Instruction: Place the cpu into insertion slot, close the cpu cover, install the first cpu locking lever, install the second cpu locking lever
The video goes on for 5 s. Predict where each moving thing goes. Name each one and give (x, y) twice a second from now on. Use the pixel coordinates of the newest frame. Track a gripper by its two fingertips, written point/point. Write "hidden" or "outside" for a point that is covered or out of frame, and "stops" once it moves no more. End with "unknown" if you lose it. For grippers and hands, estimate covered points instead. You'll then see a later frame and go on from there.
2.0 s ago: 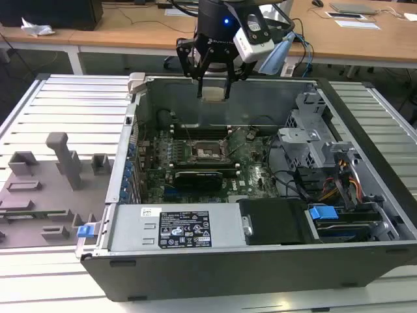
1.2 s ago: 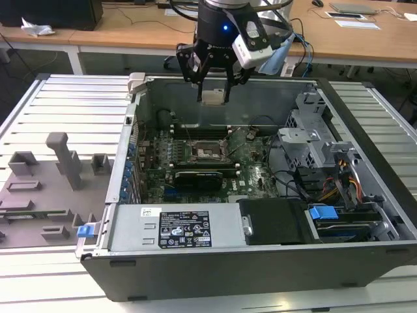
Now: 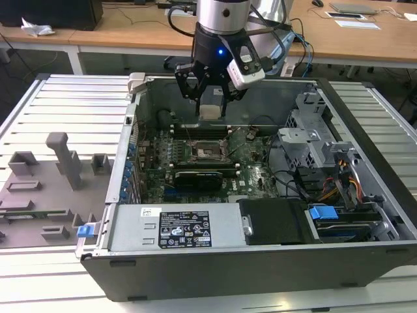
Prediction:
silver cpu chip: (210, 112) (210, 115) (209, 118) (209, 120) (210, 121) (210, 121) (210, 122) stops
gripper: (221, 115)/(199, 114) (220, 119)/(199, 119) (220, 122)/(199, 121) (220, 123)/(199, 121) (221, 125)/(200, 121) (222, 126)/(201, 121) (222, 127)/(203, 121) (222, 128)/(204, 121) (222, 130)/(205, 121) stops

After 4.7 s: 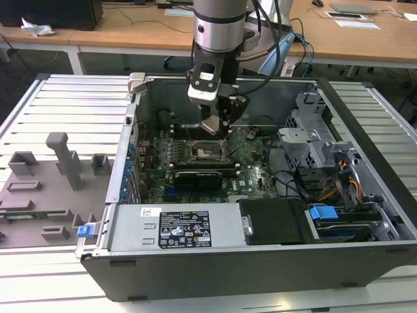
silver cpu chip: (210, 125) (211, 125) (211, 126) (212, 127) (213, 128) (214, 129) (215, 129) (215, 130) stops
gripper: (222, 132)/(207, 121) (222, 132)/(208, 121) (222, 133)/(210, 121) (222, 134)/(211, 122) (221, 135)/(212, 122) (220, 136)/(213, 123) (220, 137)/(214, 123) (219, 138)/(215, 124) (218, 139)/(216, 124) stops

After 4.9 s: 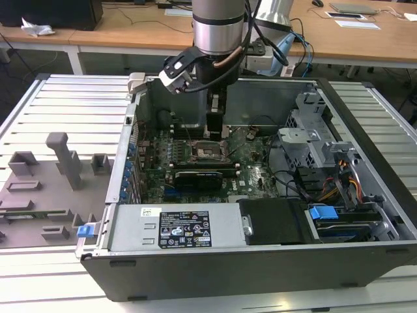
silver cpu chip: (216, 132) (216, 135) (215, 137) (214, 140) (214, 143) (213, 146) (212, 148) stops
gripper: (217, 140)/(218, 126) (216, 143)/(218, 129) (215, 146)/(217, 132) (214, 149)/(216, 135) (214, 152)/(216, 138) (214, 155)/(215, 141) (213, 156)/(214, 142) (212, 155)/(212, 142) (210, 157)/(211, 144) stops

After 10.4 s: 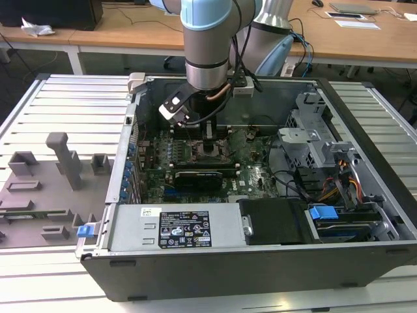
gripper: (209, 150)/(209, 149) (210, 145)/(210, 145) (210, 136)/(210, 136) (211, 131)/(211, 131) stops

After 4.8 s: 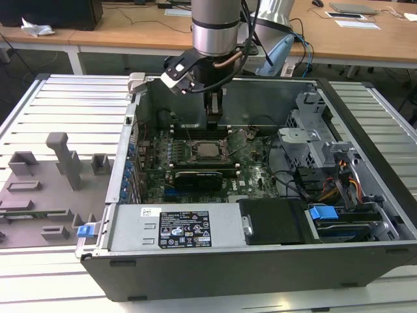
gripper: (212, 130)/(212, 129) (212, 130)/(212, 129) (216, 130)/(216, 129) (219, 130)/(219, 129) (223, 129)/(223, 129) (226, 129)/(226, 129) (230, 129)/(230, 129) (233, 129)/(233, 129) (236, 129)/(236, 129) (240, 129)/(240, 129) (246, 129)/(246, 129)

